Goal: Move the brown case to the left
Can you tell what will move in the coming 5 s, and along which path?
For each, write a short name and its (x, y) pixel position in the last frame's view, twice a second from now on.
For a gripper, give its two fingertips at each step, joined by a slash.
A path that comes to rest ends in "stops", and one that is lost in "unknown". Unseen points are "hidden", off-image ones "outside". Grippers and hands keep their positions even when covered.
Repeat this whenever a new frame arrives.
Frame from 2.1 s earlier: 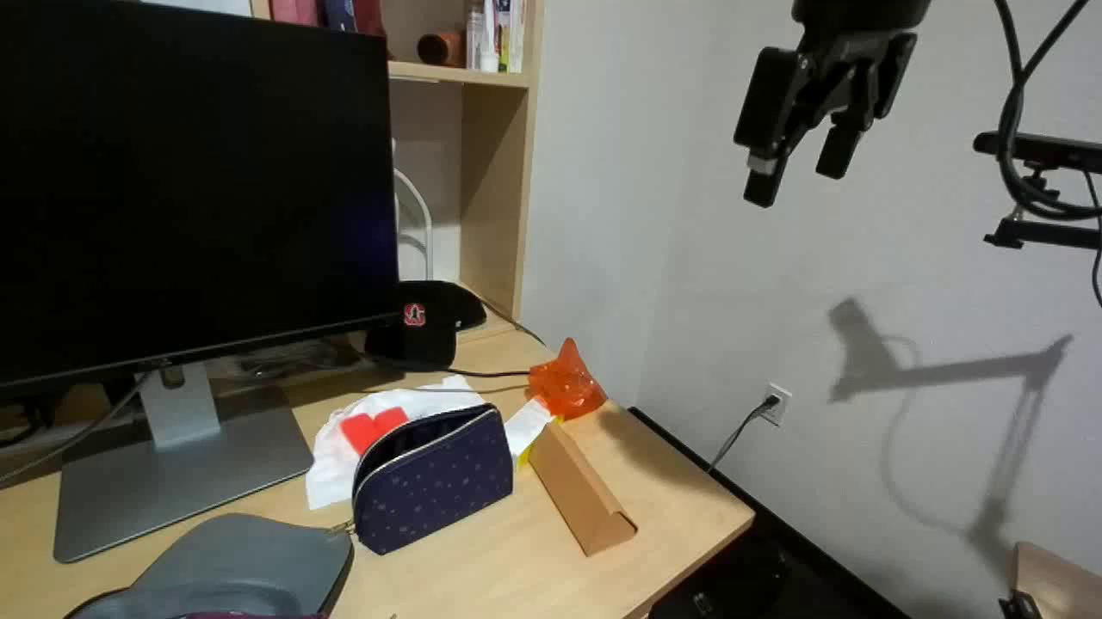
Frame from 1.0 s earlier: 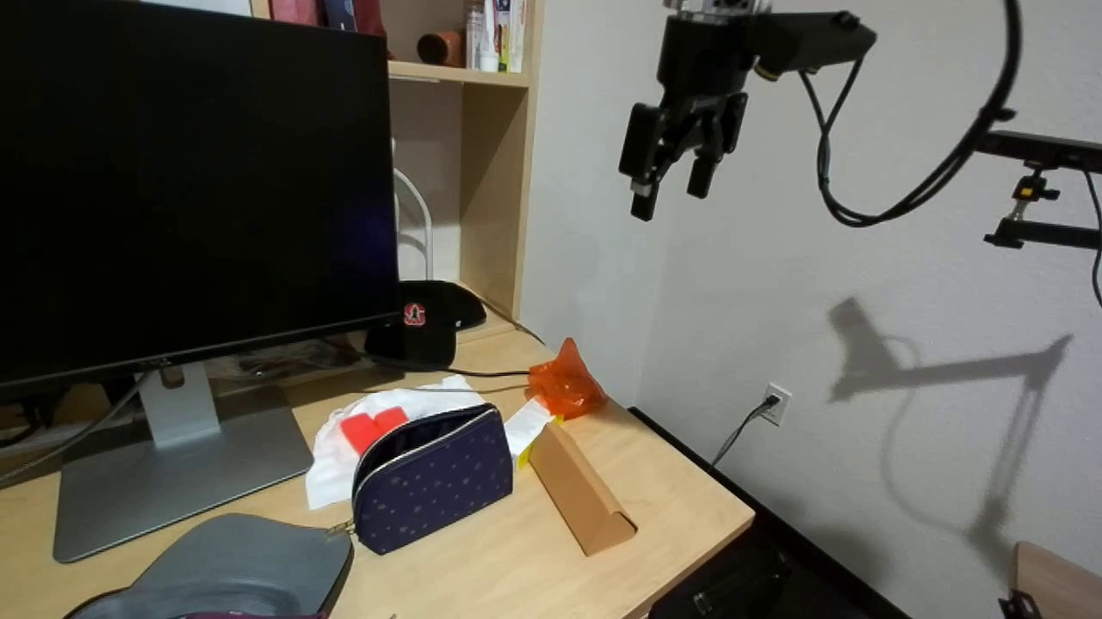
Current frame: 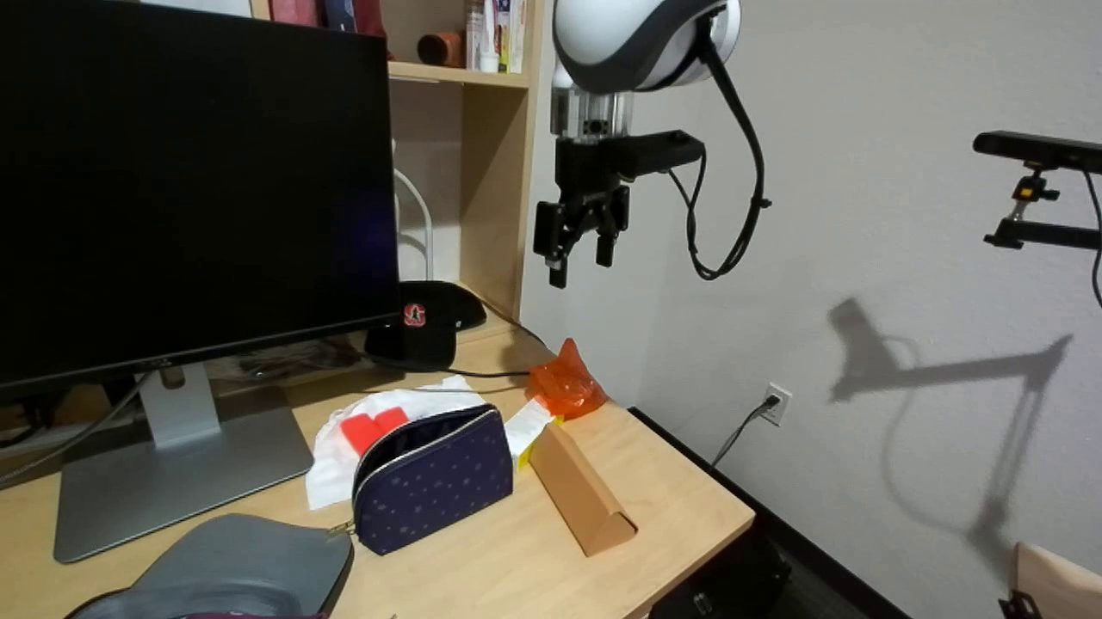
orange plastic bag: (567, 383) (567, 383) (567, 383) (567, 383) (567, 383) (567, 383) (567, 383) (577, 391) (595, 407) (596, 408) (618, 404)
gripper: (604, 265)/(560, 285) (604, 272)/(560, 288) (594, 298)/(553, 309) (586, 329)/(546, 341) (585, 330)/(545, 342) (582, 328)/(542, 341) (579, 330)/(540, 342) (594, 375)/(556, 389) (598, 405)/(572, 416) (589, 413)/(583, 416) (611, 395)/(607, 396)

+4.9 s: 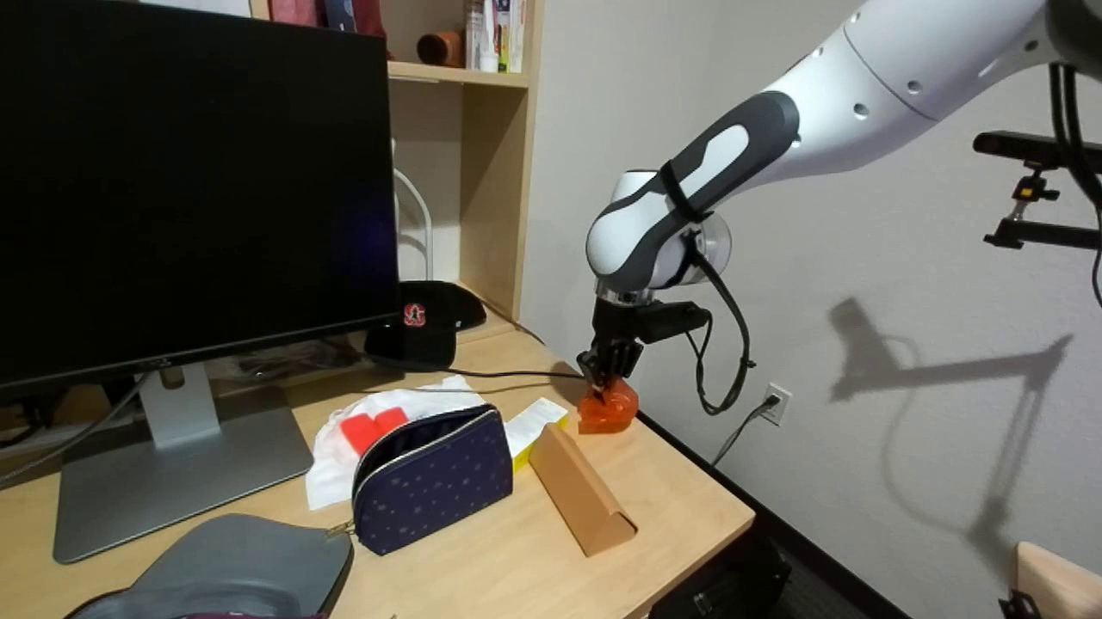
orange plastic bag: (608, 404) (645, 404) (678, 456) (699, 495) (699, 505) (691, 506) stops
gripper: (604, 402)/(600, 403) (636, 403)/(632, 405) (673, 459)/(669, 461) (695, 497)/(691, 500) (696, 500)/(686, 506) (705, 478)/(677, 493) (724, 433)/(687, 451) (735, 372)/(700, 390) (732, 351)/(697, 370) (699, 349)/(665, 371) (632, 396)/(590, 423)

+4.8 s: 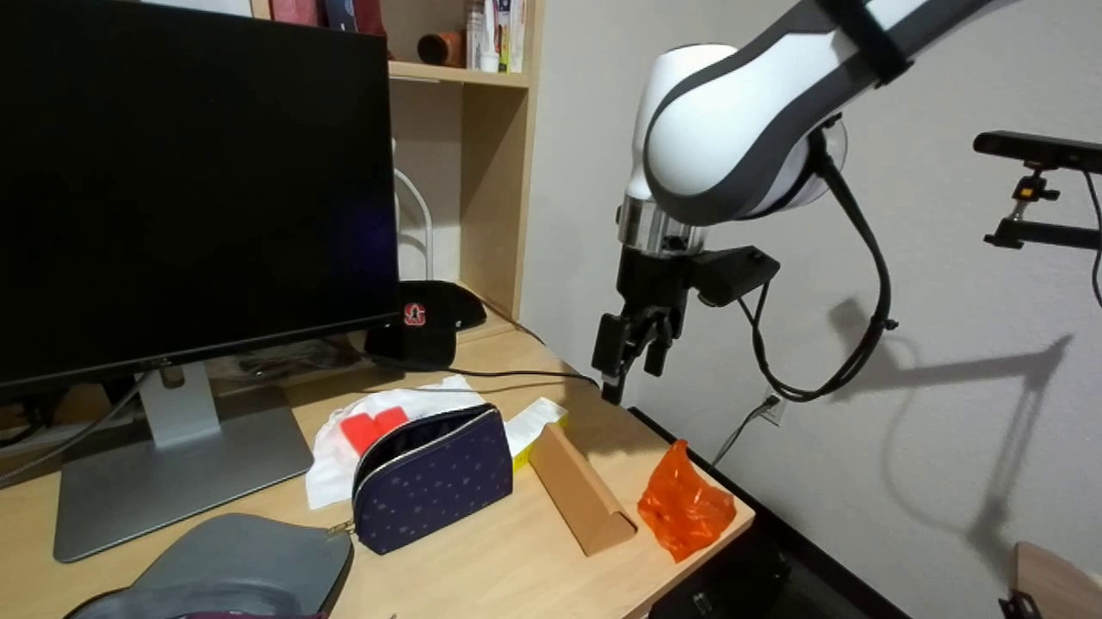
brown triangular case: (580, 488) (580, 488) (580, 488) (580, 488) (580, 489) (579, 489) (582, 491) (609, 500) (636, 508) (641, 513) (601, 509)
gripper: (653, 374)/(614, 400) (626, 400)/(584, 427) (618, 421)/(572, 446) (606, 450)/(552, 470) (594, 464)/(538, 482) (597, 467)/(540, 482) (588, 474)/(550, 485) (588, 477)/(562, 491) (626, 481)/(607, 504) (625, 505)/(619, 539) (572, 500)/(578, 538)

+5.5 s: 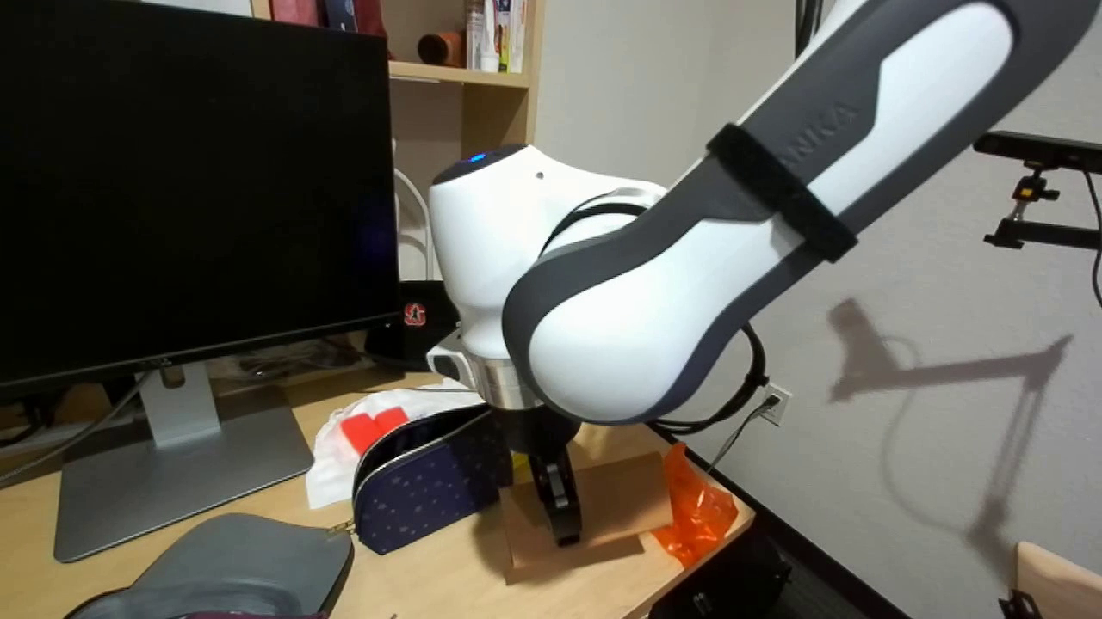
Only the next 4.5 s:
brown triangular case: (587, 507) (550, 516) (503, 538) (489, 549) (476, 560) stops
gripper: (558, 500)/(568, 537) (524, 505)/(535, 541) (479, 528)/(495, 562) (442, 543)/(458, 576) (446, 552)/(462, 585) (440, 537)/(469, 595) (445, 517)/(473, 581) (476, 493)/(498, 563) (554, 450)/(559, 513) (595, 425)/(587, 474)

